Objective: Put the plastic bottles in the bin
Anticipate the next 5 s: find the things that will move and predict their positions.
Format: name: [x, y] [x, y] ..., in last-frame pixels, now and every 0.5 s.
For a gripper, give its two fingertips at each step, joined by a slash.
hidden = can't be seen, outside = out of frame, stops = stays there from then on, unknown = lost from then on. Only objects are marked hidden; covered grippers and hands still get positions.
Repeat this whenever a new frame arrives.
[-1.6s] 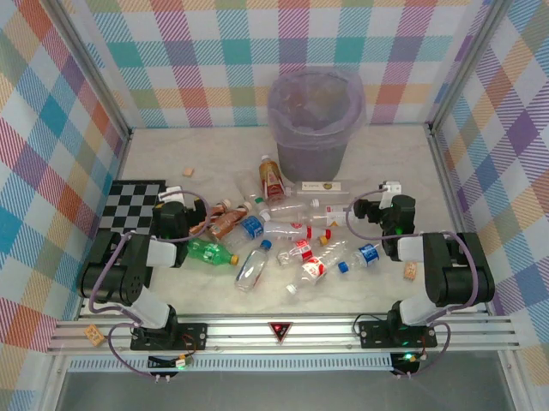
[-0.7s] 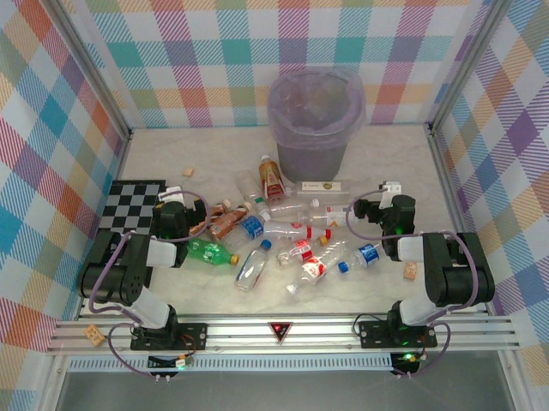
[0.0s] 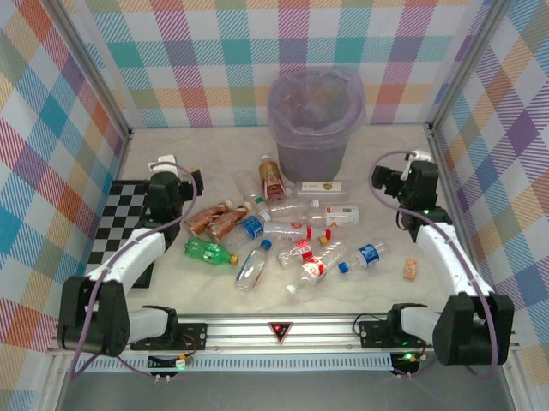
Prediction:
blue-label bottle with blue cap: [364, 256] [364, 256] [364, 256] [365, 257] [368, 258] [385, 194] [374, 125] [324, 94] [314, 111] hidden hidden
robot's left gripper: [160, 178]/[192, 172] [173, 196]/[202, 183] [186, 206]/[211, 190] [187, 207]/[211, 190] [192, 209]/[216, 192] [196, 211]/[220, 195] [183, 217]/[212, 204] [188, 242]/[215, 228] [213, 255]/[241, 247] [227, 256]/[256, 254] [234, 258]/[262, 260]
robot's right gripper: [382, 171]/[413, 178] [376, 229]/[402, 250] [361, 243]/[381, 267] [361, 246]/[377, 268] [368, 246]/[379, 260] [388, 180]/[400, 190] [375, 108]/[388, 116] [322, 81]/[335, 85] [308, 105]/[321, 105] [301, 116]/[322, 114] [305, 99]/[335, 94]

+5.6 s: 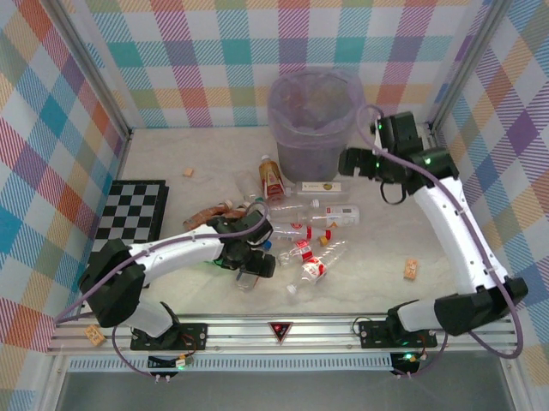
clear bottle with blue cap: [252, 266] [257, 256] [265, 239] [287, 212] [296, 200] [295, 192] [320, 135] [323, 113] [317, 104] hidden hidden
robot's left gripper: [239, 266]/[266, 272] [246, 273]/[263, 278] [257, 245]/[272, 250] [287, 222]/[301, 227] [294, 211]/[307, 214] [291, 202]/[307, 206] [260, 210]/[287, 215] [203, 256]/[230, 243] [193, 265]/[218, 246] [195, 270]/[219, 249] [203, 268]/[222, 244]
robot's right gripper: [346, 163]/[380, 167] [348, 210]/[379, 220] [319, 195]/[342, 204] [294, 190]/[309, 199] [290, 188]/[302, 197] [290, 179]/[299, 186] [312, 125]/[322, 132] [319, 61]/[331, 66] [309, 90]/[322, 95] [304, 92]/[327, 97] [318, 78]/[345, 81]

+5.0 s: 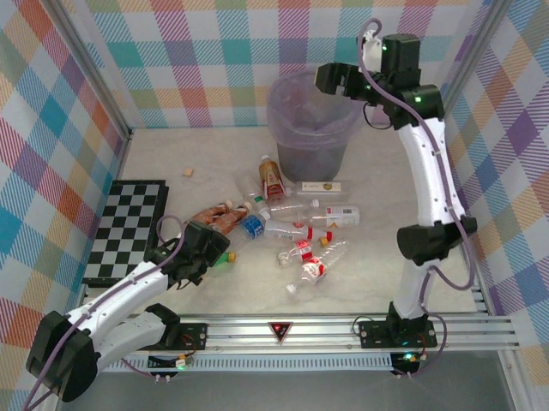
green bottle with yellow cap: [206, 255] [205, 256] [208, 252] [222, 228] [236, 204] [278, 198] [287, 194] [294, 168] [302, 136] [311, 103] [318, 99]
robot's left gripper: [203, 268]/[222, 244] [205, 272]/[218, 248] [206, 267]/[216, 250] [199, 253]/[211, 238] [234, 216]/[248, 208] [284, 208]/[295, 208] [288, 204]/[299, 203] [287, 201]/[298, 201] [270, 203]/[291, 203] [232, 225]/[261, 221] [225, 232]/[256, 228]
robot's right gripper: [318, 77]/[345, 81] [323, 137]/[349, 140] [332, 176]/[356, 182] [325, 176]/[344, 183] [314, 180]/[326, 188] [291, 176]/[302, 188] [280, 179]/[287, 188] [280, 178]/[285, 185] [287, 153]/[293, 158] [304, 89]/[316, 90] [309, 87]/[322, 86]

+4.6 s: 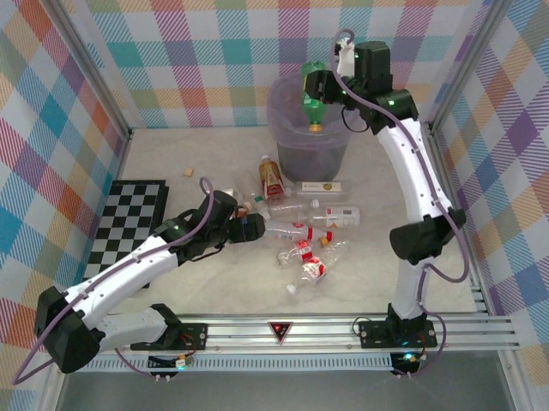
brown bottle with cream cap: hidden hidden hidden hidden hidden [206, 218] [203, 216] [200, 215] [209, 209] [235, 196] [261, 183]
robot's left gripper: [229, 229]/[259, 225] [224, 233]/[255, 229] [223, 236]/[254, 233] [225, 232]/[256, 231] [211, 216]/[242, 215] [179, 214]/[209, 208] [183, 222]/[212, 217] [187, 234]/[210, 228] [187, 230]/[205, 225] [224, 203]/[240, 200] [264, 202]/[278, 202]
robot's right gripper: [308, 82]/[320, 83] [309, 91]/[321, 90] [298, 111]/[317, 109] [297, 106]/[323, 102] [314, 104]/[344, 100] [335, 168]/[364, 168] [341, 178]/[370, 181] [341, 181]/[369, 184] [335, 181]/[361, 185] [306, 178]/[320, 182] [282, 178]/[293, 184]

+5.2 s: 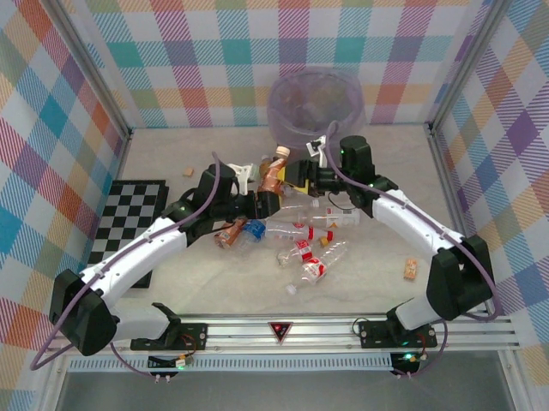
brown bottle with cream cap: [272, 177] [273, 180] [273, 177] [289, 147] [302, 116] [300, 88] hidden hidden hidden hidden hidden
robot's left gripper: [267, 203]/[281, 203] [269, 205]/[283, 204] [269, 204]/[286, 202] [260, 201]/[284, 199] [245, 208]/[272, 206] [232, 221]/[261, 219] [222, 228]/[252, 228] [223, 221]/[254, 222] [222, 212]/[252, 214] [211, 226]/[238, 224] [212, 240]/[235, 236]
robot's right gripper: [278, 177]/[287, 183] [274, 175]/[280, 180] [274, 174]/[279, 177] [283, 158]/[289, 160] [305, 105]/[315, 105] [298, 88]/[309, 88] [292, 110]/[310, 111] [290, 111]/[318, 109] [315, 123]/[346, 119] [339, 180]/[366, 186] [337, 174]/[363, 181]

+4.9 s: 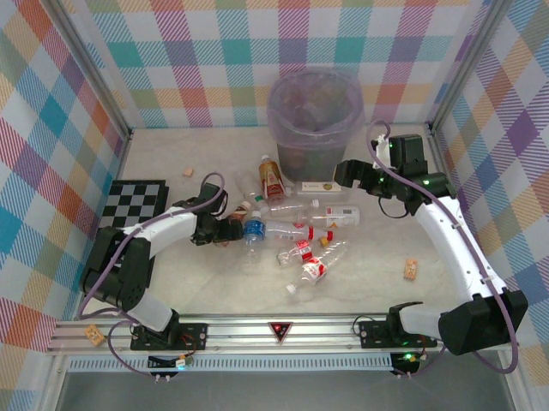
brown bottle with cream cap: [232, 224] [227, 219] [246, 201] [264, 182] [276, 172] [283, 168] [317, 114] [322, 96] hidden hidden hidden
robot's left gripper: [212, 239]/[236, 235] [214, 239]/[232, 236] [222, 215]/[239, 211] [263, 203]/[275, 199] [270, 207]/[282, 203] [269, 207]/[289, 202] [244, 221]/[271, 216] [232, 239]/[260, 235] [231, 243]/[259, 241] [232, 244]/[261, 242] [236, 240]/[264, 239]
robot's right gripper: [338, 174]/[364, 181] [337, 176]/[363, 183] [323, 171]/[343, 179] [278, 174]/[293, 183] [274, 169]/[283, 176] [279, 162]/[287, 166] [315, 101]/[326, 102] [317, 76]/[330, 75] [309, 108]/[327, 105] [312, 101]/[338, 97] [344, 140]/[378, 143]

